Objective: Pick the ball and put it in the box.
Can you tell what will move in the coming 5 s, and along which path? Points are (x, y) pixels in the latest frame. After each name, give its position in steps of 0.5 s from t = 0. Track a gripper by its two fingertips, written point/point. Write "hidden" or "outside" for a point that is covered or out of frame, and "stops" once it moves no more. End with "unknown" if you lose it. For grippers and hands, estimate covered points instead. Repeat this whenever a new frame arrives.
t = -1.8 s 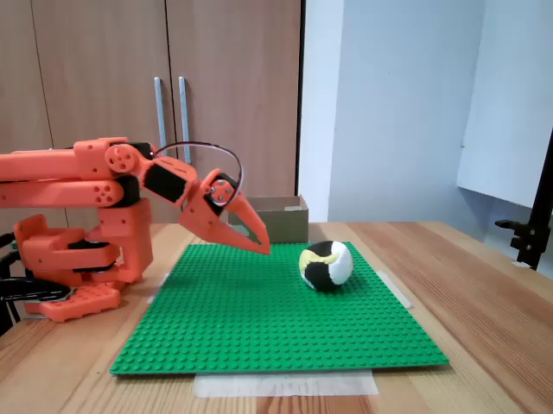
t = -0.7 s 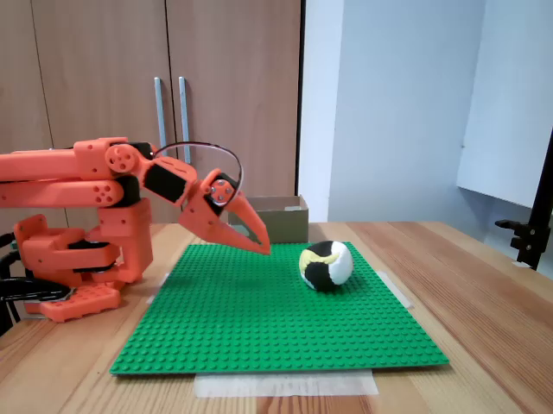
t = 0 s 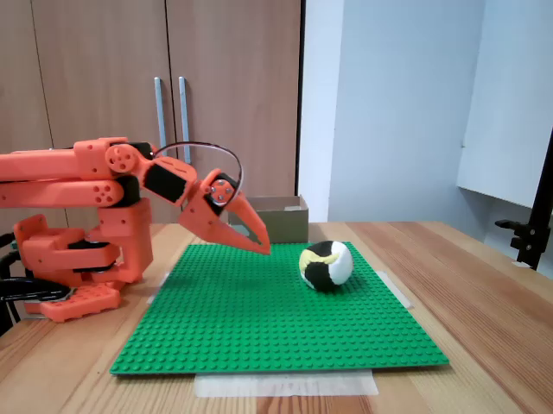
gripper: (262, 275)/(262, 275) (262, 275)/(262, 275) (262, 275)/(262, 275) (262, 275)/(262, 275) (262, 278)/(262, 278) (255, 279)/(255, 279) (263, 248)/(263, 248) (279, 232)/(279, 232) (298, 232)/(298, 232) (311, 232)/(311, 232) (317, 237)/(341, 230)

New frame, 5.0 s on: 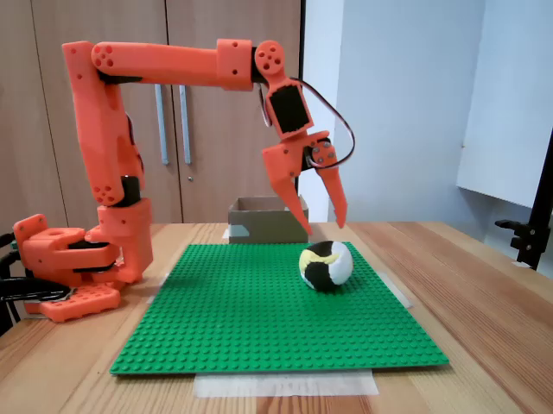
black, white and yellow soft ball: (326, 266) (326, 266) (327, 266) (329, 266) (330, 268) (329, 267) (328, 265) (331, 239) (336, 206) (335, 174) (307, 155)
gripper: (317, 237)/(341, 230) (308, 255)/(353, 247) (309, 267)/(358, 258) (314, 270)/(354, 262) (317, 274)/(348, 267) (319, 276)/(342, 271) (324, 267)/(329, 265) (326, 252)/(330, 251) (340, 213)/(344, 212) (338, 176)/(341, 174) (309, 152)/(311, 150)

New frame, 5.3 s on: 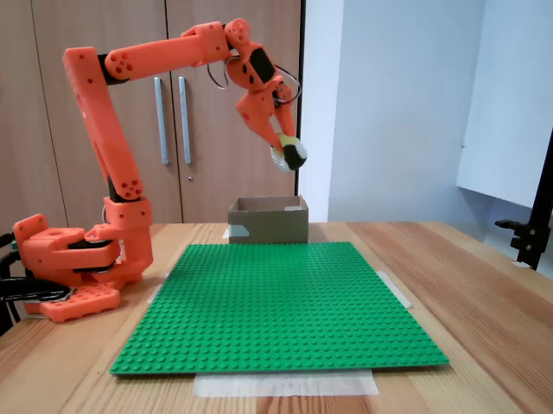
black, white and yellow soft ball: (289, 153) (269, 157) (268, 170) (267, 182) (268, 191) (272, 203) (273, 218) stops
gripper: (289, 150)/(291, 148) (269, 153)/(270, 151) (265, 167)/(267, 166) (265, 175)/(267, 174) (267, 188)/(269, 187) (269, 193)/(271, 191) (265, 196)/(275, 189) (262, 187)/(271, 180) (266, 165)/(266, 165) (269, 148)/(269, 148) (284, 154)/(284, 154)

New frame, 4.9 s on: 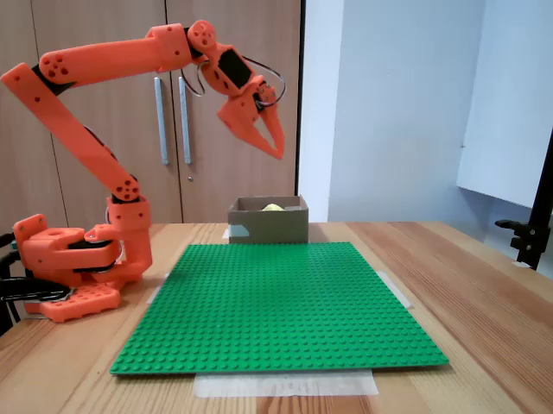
gripper: (282, 154)/(282, 154) (294, 153)/(294, 153) (294, 170)/(294, 170) (288, 187)/(288, 187) (278, 212)/(278, 212) (273, 234)/(273, 234) (267, 258)/(267, 258) (268, 271)/(268, 271) (261, 277)/(261, 277) (258, 280)/(258, 280) (268, 271)/(268, 271)

